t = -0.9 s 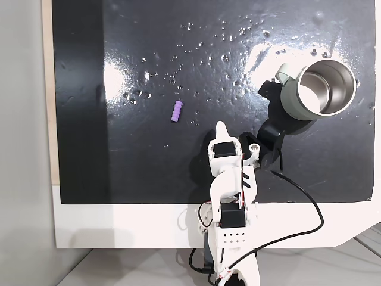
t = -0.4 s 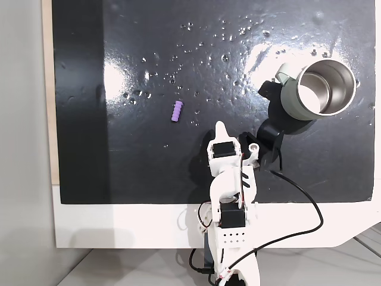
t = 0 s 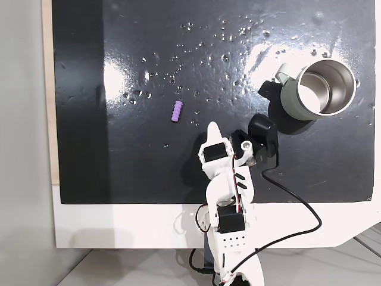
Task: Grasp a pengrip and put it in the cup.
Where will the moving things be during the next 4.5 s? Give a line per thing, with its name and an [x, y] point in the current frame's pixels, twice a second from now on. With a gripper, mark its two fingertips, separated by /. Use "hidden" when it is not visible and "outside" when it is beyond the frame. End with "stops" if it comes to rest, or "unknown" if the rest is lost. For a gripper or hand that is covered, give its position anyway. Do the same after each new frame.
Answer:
gripper: [216, 123]/[216, 123] [210, 114]/[210, 114] [179, 118]/[179, 118] [176, 118]/[166, 114] [186, 114]/[174, 111] [186, 112]/[174, 109] [186, 109]/[175, 107] [193, 109]/[192, 109] [278, 75]/[277, 75] [350, 63]/[349, 62]

